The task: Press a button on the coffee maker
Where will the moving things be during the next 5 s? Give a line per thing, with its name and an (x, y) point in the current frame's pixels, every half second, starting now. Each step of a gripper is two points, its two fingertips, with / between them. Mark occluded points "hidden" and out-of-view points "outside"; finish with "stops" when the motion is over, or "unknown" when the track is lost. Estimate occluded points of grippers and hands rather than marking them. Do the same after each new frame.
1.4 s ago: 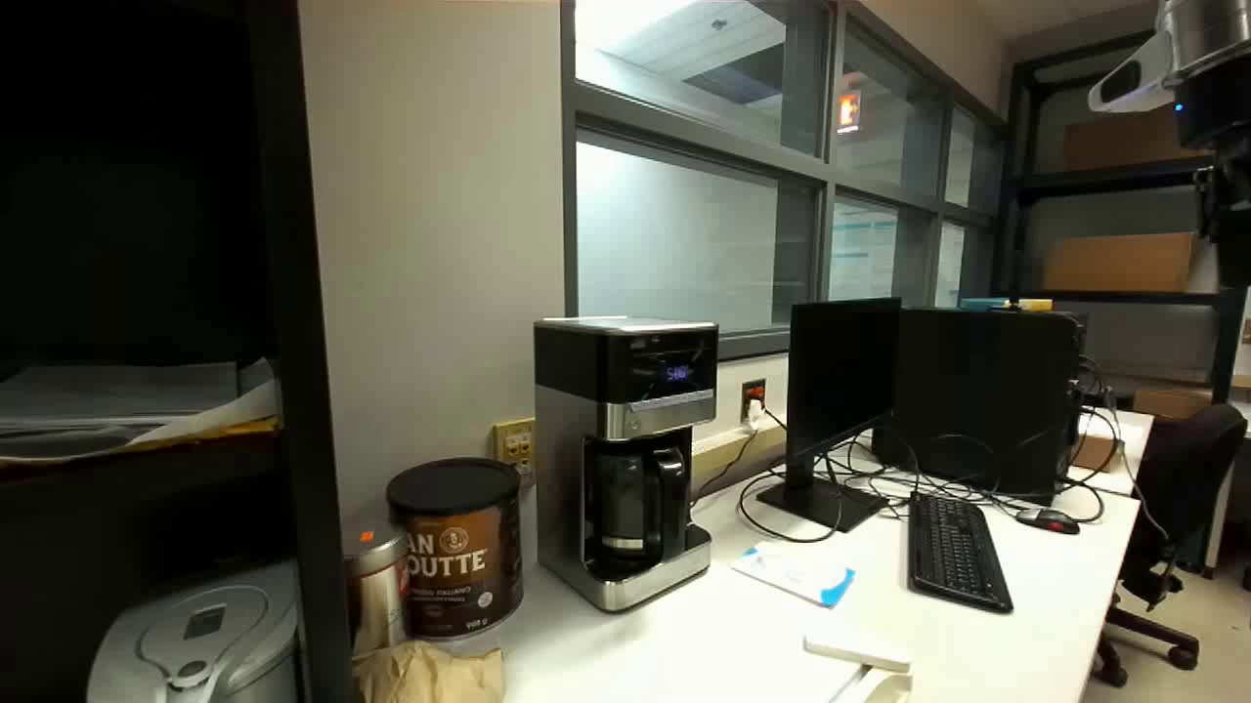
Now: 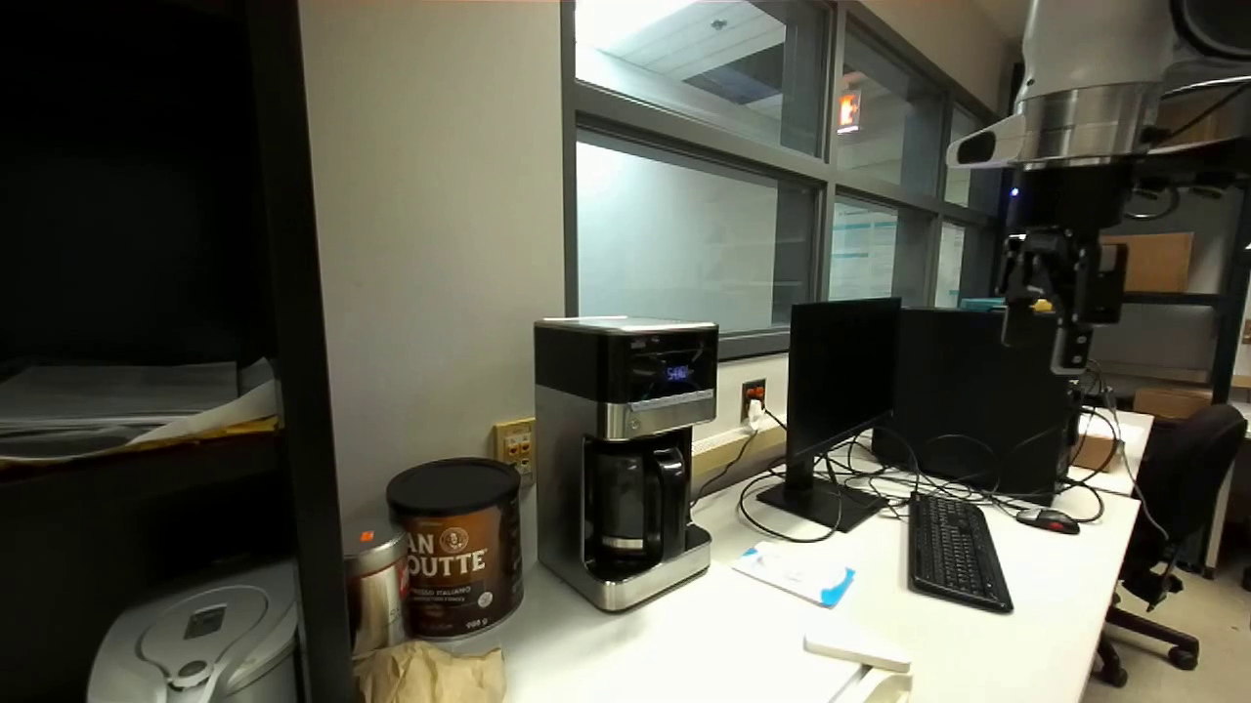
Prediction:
gripper: (1019, 344)/(1064, 370) (896, 363)/(935, 408) (780, 399)/(792, 422) (689, 420)/(690, 421) (642, 424)/(642, 425) (624, 432)/(624, 432) (622, 432)/(622, 433) (623, 430)/(623, 431) (630, 428)/(630, 429) (643, 422)/(643, 423) (676, 460)/(676, 460)

